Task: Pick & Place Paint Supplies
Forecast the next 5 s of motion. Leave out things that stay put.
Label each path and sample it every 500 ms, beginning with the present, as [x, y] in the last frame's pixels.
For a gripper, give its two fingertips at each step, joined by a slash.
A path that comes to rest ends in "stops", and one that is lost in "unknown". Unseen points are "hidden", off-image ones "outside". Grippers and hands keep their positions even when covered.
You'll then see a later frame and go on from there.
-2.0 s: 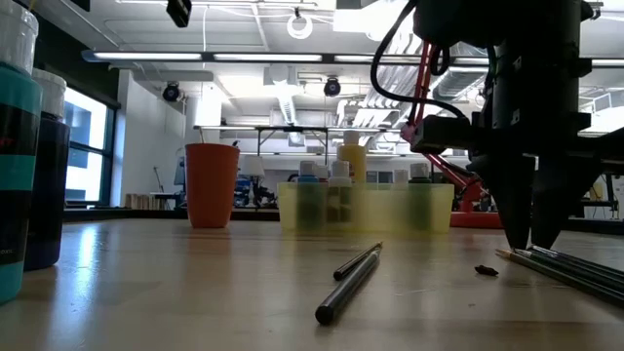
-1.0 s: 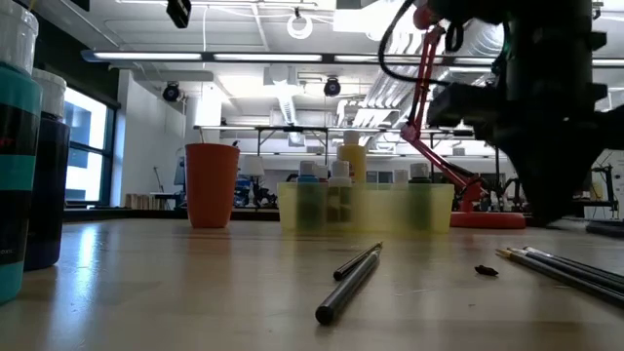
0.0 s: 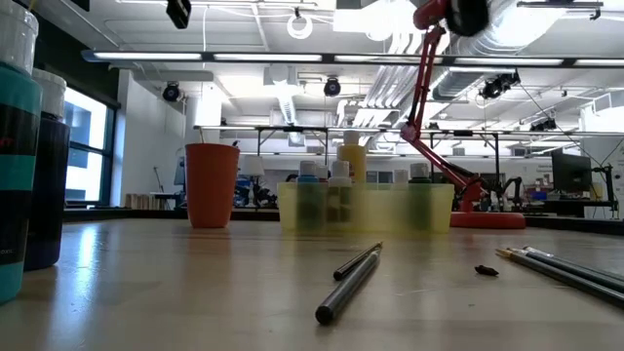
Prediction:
thin black paintbrush: hidden [291, 0] [294, 1] [297, 8] [300, 18] [300, 19] [300, 20] [300, 20] [300, 26] [287, 31] [260, 43]
robot's left gripper: outside outside [227, 11]/[225, 1] outside [296, 13]/outside [312, 9]/outside [322, 17]/outside [322, 16]/outside [321, 8]/[321, 6] [319, 2]/[318, 0] [281, 20]/[282, 19]

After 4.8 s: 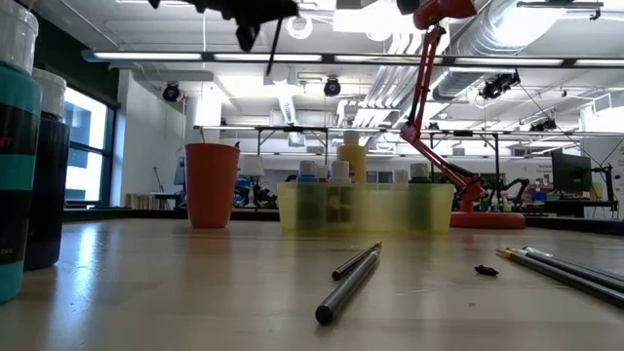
thin black paintbrush: [278, 33] [234, 59] [208, 68] [211, 110] [218, 141] [219, 155] [219, 169] [219, 182] stops
robot's left gripper: [296, 9]/[296, 8] [253, 45]/[253, 44] [225, 54]/[225, 53] [226, 93]/[226, 93] [234, 126]/[235, 126] [234, 145]/[235, 144] [235, 137]/[238, 135] [251, 66]/[255, 63] outside [230, 1]/outside [230, 2]/outside
robot's right gripper: outside outside outside outside outside outside outside outside outside [444, 37]/[453, 46] [520, 147]/[547, 156]

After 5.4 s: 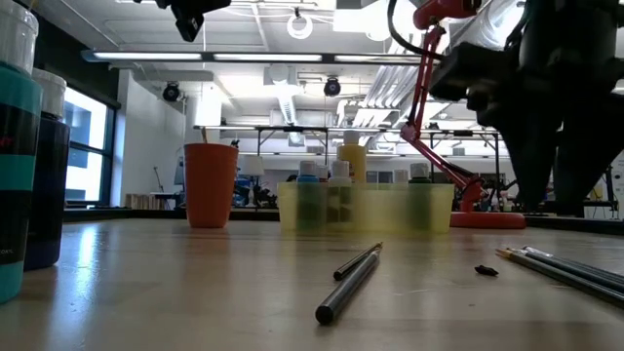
dark-bristled black paintbrush: [584, 267] [584, 267] [584, 267] [590, 267] [597, 268] [604, 269] [614, 263] [575, 200] [481, 75] [401, 0] [342, 0]
robot's left gripper: [230, 2]/outside [229, 3]/outside [229, 2]/outside [229, 3]/outside [229, 3]/outside [229, 3]/outside [228, 6]/outside [228, 6]/outside [228, 5]/outside [235, 18]/[233, 4] outside
robot's right gripper: [533, 208]/[563, 214] [495, 238]/[522, 244] [503, 246]/[525, 250] [526, 250]/[551, 254] [541, 252]/[560, 254] [557, 274]/[577, 276] [555, 271]/[556, 271] [510, 201]/[510, 201] [432, 72]/[432, 72] outside outside

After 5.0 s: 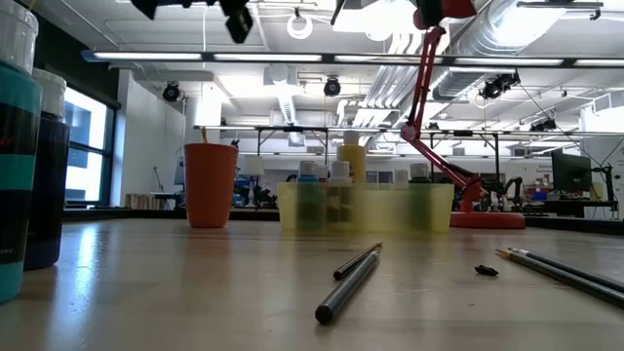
dark-bristled black paintbrush: [342, 0] [346, 0] [330, 6] [329, 2] [329, 7] [329, 13] [317, 17] [297, 21] [277, 25] [226, 76] [215, 108]
robot's left gripper: outside outside [317, 2]/outside outside [347, 3]/outside outside outside outside [295, 2]/[294, 1] [241, 56]/[241, 56] [221, 109]/[222, 109]

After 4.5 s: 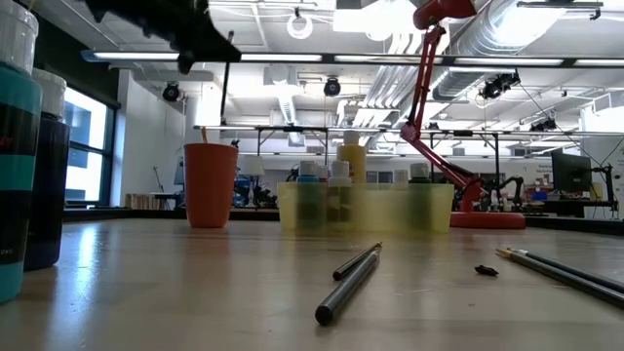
dark-bristled black paintbrush: [226, 76] [215, 108] [204, 140] [203, 160] [207, 171] [210, 177] stops
robot's left gripper: [241, 56]/[241, 56] [221, 109]/[222, 109] [213, 133]/[213, 132] [209, 141]/[211, 136] [228, 93]/[230, 86] [237, 45]/[237, 35] outside outside outside outside outside
robot's right gripper: outside outside outside outside outside outside outside outside outside outside outside/[407, 4]

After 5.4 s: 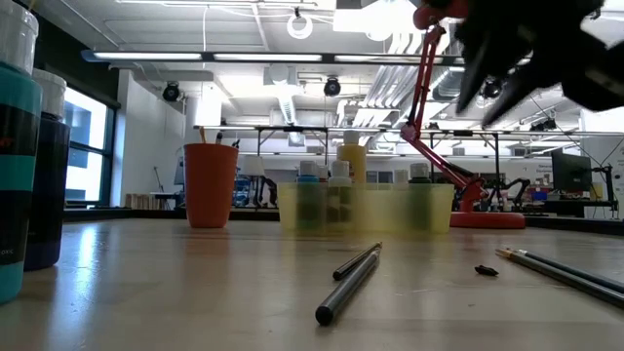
tan-bristled black paintbrush: [564, 278] [564, 278] [564, 278] [564, 278] [565, 278] [565, 278] [565, 278] [568, 278] [576, 275] [591, 264] [589, 263]
silver-ferruled black paintbrush: [572, 271] [572, 271] [572, 271] [572, 271] [572, 271] [572, 270] [572, 270] [574, 271] [580, 269] [594, 261] [592, 259]
robot's right gripper: [459, 113]/[478, 124] [515, 212]/[532, 218] [494, 215]/[508, 219] [490, 213]/[504, 218] [493, 223]/[507, 227] [504, 260]/[519, 264] [496, 257]/[511, 261] [497, 257]/[511, 261] [506, 249]/[521, 252] [528, 253]/[543, 256] [506, 235]/[519, 238]

